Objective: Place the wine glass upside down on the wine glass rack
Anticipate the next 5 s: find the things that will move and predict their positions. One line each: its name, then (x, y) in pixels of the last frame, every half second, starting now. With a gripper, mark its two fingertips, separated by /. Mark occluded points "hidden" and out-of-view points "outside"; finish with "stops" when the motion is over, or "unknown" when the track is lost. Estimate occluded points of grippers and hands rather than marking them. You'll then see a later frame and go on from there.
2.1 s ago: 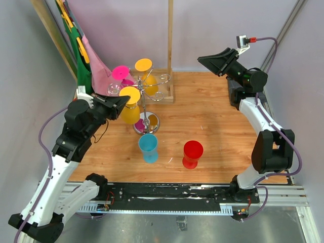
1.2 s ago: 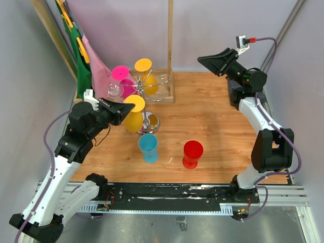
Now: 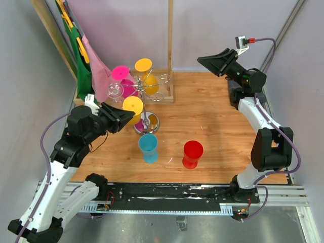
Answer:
robot's left gripper: (132, 116)/(134, 112) (125, 125)/(128, 123) (126, 130)/(129, 128) (128, 131)/(131, 130) (128, 131)/(131, 130) (124, 111)/(127, 111) (136, 88)/(139, 88) (160, 109)/(164, 110) (154, 132)/(157, 133) (153, 144)/(157, 147) (153, 149)/(158, 151)

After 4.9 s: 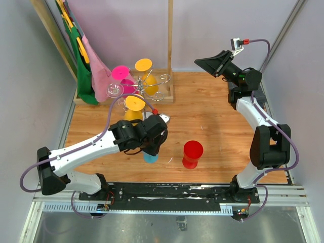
blue wine glass: (148, 147) (148, 148) (147, 149) (153, 135) (162, 123) (159, 106) (147, 85) (154, 64) (175, 42) (144, 37) (145, 45)
robot's left gripper: (153, 148)/(158, 151) (152, 149)/(156, 151) (152, 150)/(153, 150) (157, 138)/(157, 139) (160, 125)/(160, 125) (154, 111)/(154, 111) (127, 92)/(127, 92) (149, 76)/(149, 76) (166, 46)/(166, 46) (130, 45)/(130, 45) (125, 58)/(125, 59)
robot's right gripper: (196, 61)/(195, 61) (196, 61)/(195, 61) (196, 61)/(195, 61) (196, 61)/(195, 61) (195, 61)/(194, 61) (195, 62)/(195, 62) (195, 63)/(194, 62) (194, 64)/(193, 63) (195, 64)/(194, 63) (195, 63)/(194, 62) (192, 60)/(188, 59)

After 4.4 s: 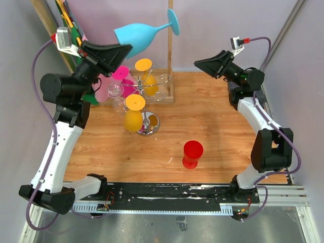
blue wine glass: (143, 36) (145, 44) (147, 51) (148, 57) (149, 57) (150, 57) (167, 47) (184, 44) (183, 56) (175, 65) (166, 74)
robot's left gripper: (131, 44)/(131, 44) (127, 57)/(127, 57) (125, 59)/(125, 59) (126, 60)/(126, 60) (126, 60)/(125, 60) (130, 59)/(119, 61) (125, 65)/(115, 69) (124, 73)/(117, 80) stops
robot's right gripper: (195, 63)/(194, 62) (191, 62)/(187, 60) (189, 59)/(181, 57) (187, 58)/(179, 56) (180, 58)/(179, 58) (180, 60)/(179, 60) (186, 56)/(185, 56) (199, 51)/(199, 51) (193, 58)/(193, 58) (178, 66)/(178, 66) (167, 72)/(168, 72)

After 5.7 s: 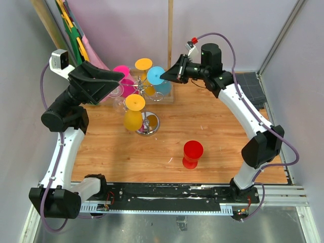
blue wine glass: (159, 82) (162, 83) (168, 82) (165, 82) (167, 88) (162, 90) (162, 91) stops
robot's left gripper: (123, 73)/(118, 80) (124, 74)/(119, 80) (124, 74)/(119, 80) (124, 74)/(119, 80) (124, 74)/(119, 80) (124, 75)/(119, 81) (128, 73)/(127, 76) (136, 79)/(136, 82) (161, 89)/(166, 93) (187, 125)/(194, 131) (184, 145)/(191, 153)
robot's right gripper: (160, 77)/(161, 77) (164, 79)/(164, 79) (170, 78)/(170, 78) (167, 76)/(167, 76) (166, 71)/(169, 74) (177, 70)/(180, 74) (188, 81)/(192, 84) (196, 98)/(202, 100) (202, 94)/(207, 96) (206, 91)/(211, 94) (207, 90)/(212, 93)

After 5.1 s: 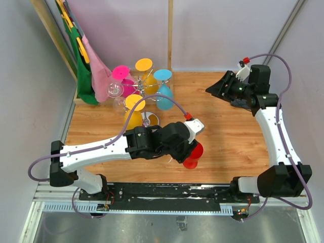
red wine glass: (192, 154) (192, 154) (192, 154) (189, 153) (190, 134) (185, 111) (172, 87) (166, 66) (161, 55) (145, 53) (139, 50)
robot's left gripper: (184, 146)/(190, 154) (188, 149)/(194, 158) (192, 151)/(197, 160) (194, 156)/(194, 156) (196, 145)/(196, 145) (177, 110)/(177, 110) (156, 84)/(156, 84) (166, 69)/(166, 69) (143, 53)/(143, 53) (125, 54)/(125, 54) (118, 49)/(117, 49)
robot's right gripper: (207, 90)/(212, 93) (208, 90)/(213, 94) (207, 90)/(212, 94) (207, 90)/(212, 94) (207, 90)/(212, 94) (207, 89)/(211, 93) (206, 87)/(211, 91) (207, 78)/(210, 80) (206, 74)/(209, 76) (194, 63)/(194, 63) (185, 49)/(179, 50)

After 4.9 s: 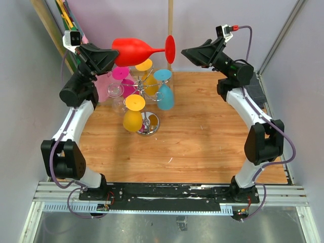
red wine glass: (140, 51) (137, 46) (135, 44) (135, 44) (143, 43) (176, 35) (197, 65) (195, 94) (185, 97) (175, 99) (166, 102)
robot's left gripper: (118, 50)/(118, 50) (114, 45)/(114, 45) (113, 44)/(113, 44) (113, 44)/(109, 44) (120, 48)/(107, 49) (119, 52)/(107, 52) (118, 53)/(107, 54) (117, 58)/(106, 63) (117, 58)/(107, 64) stops
robot's right gripper: (187, 50)/(182, 51) (181, 44)/(173, 44) (169, 44)/(163, 44) (164, 43)/(164, 43) (164, 43)/(163, 43) (194, 40)/(194, 39) (205, 65)/(205, 65) (199, 87)/(199, 87) (190, 86)/(190, 87) (177, 88)/(177, 88) (167, 90)/(167, 91)

